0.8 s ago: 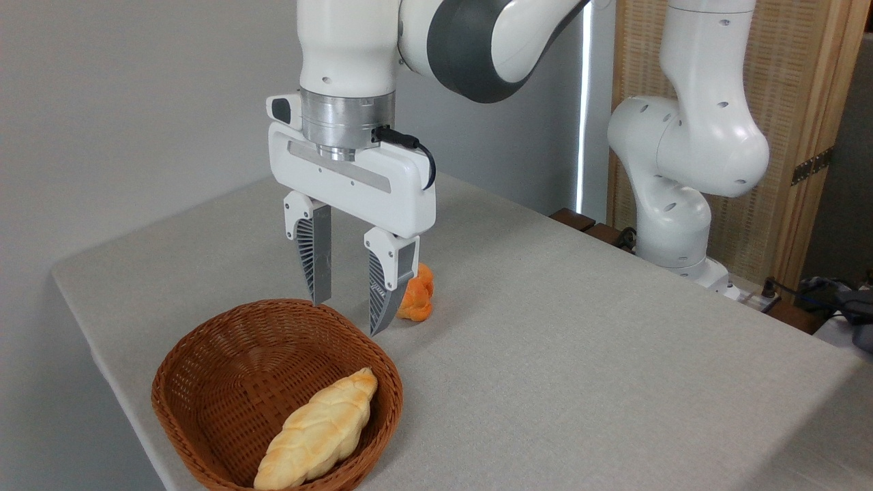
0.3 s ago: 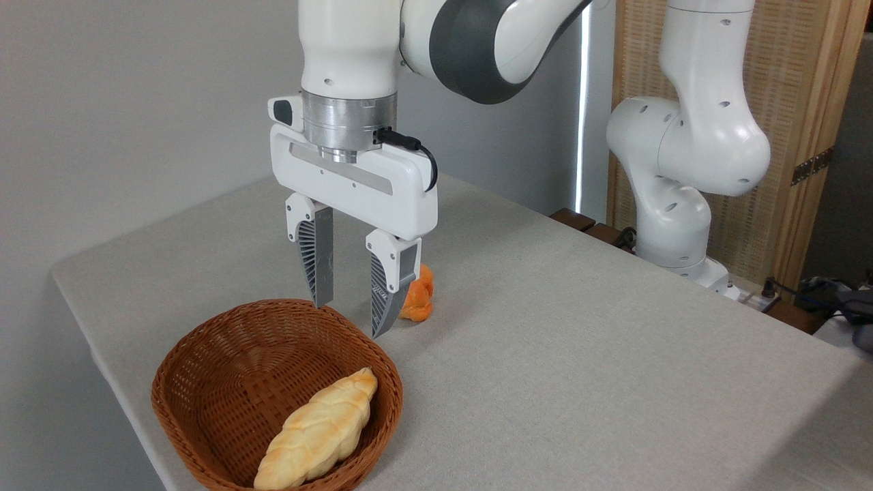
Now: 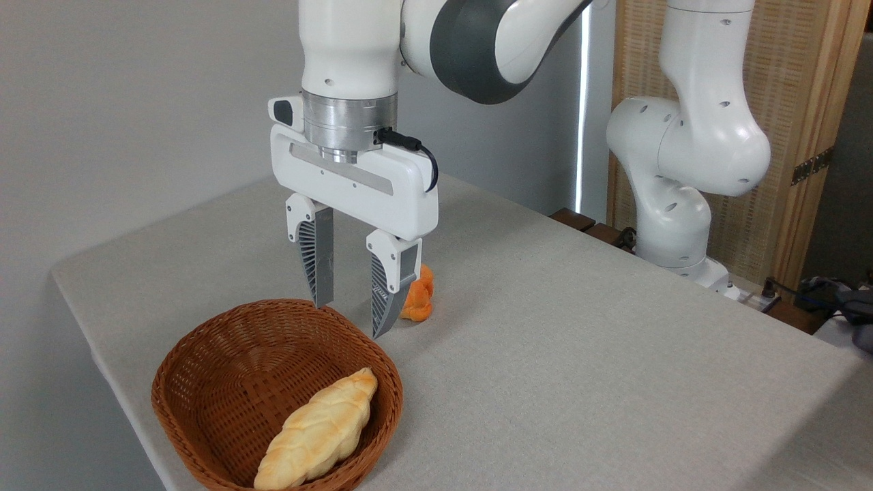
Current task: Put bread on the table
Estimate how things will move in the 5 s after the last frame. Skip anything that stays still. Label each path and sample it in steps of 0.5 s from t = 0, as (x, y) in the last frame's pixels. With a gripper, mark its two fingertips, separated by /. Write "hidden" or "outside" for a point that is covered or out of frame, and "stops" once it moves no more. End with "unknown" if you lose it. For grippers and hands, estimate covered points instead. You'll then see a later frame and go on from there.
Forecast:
pale braided bread loaf: (318, 431) (318, 431) (318, 431) (318, 431) (318, 431) (316, 433) (315, 434) (312, 435) (304, 429) (289, 402) (353, 338)
robot gripper: (319, 308)/(375, 340) (289, 327)/(348, 360) (289, 366)/(348, 398) (301, 394)/(360, 427) (297, 411)/(357, 443) (302, 411)/(352, 441) (306, 412)/(346, 438) (307, 410)/(340, 435) (299, 400)/(330, 424) (288, 373)/(319, 397) (350, 312)/(380, 336)

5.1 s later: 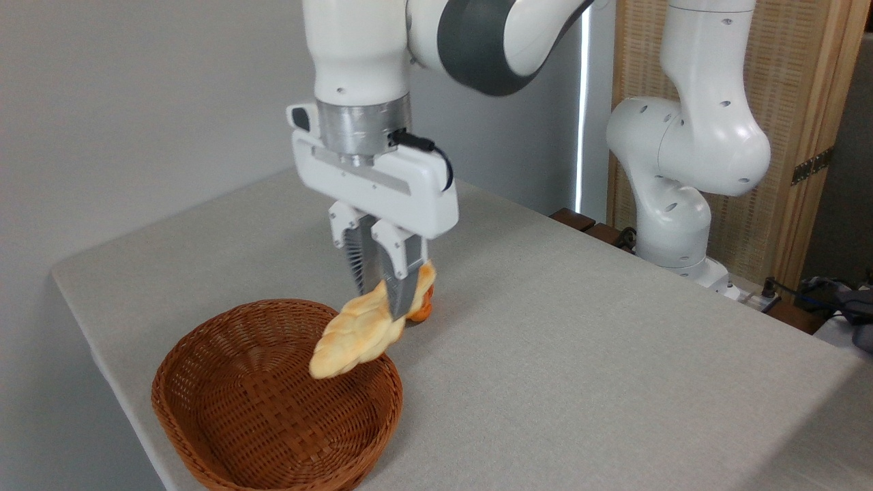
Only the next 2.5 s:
pale braided bread loaf: (370, 323) (424, 302) (449, 295) (441, 313) (460, 323) (460, 323)
robot gripper: (366, 299)/(396, 322) (416, 281)/(448, 303) (438, 276)/(470, 299) (418, 286)/(455, 314) (391, 290)/(432, 322) (363, 297)/(406, 330)

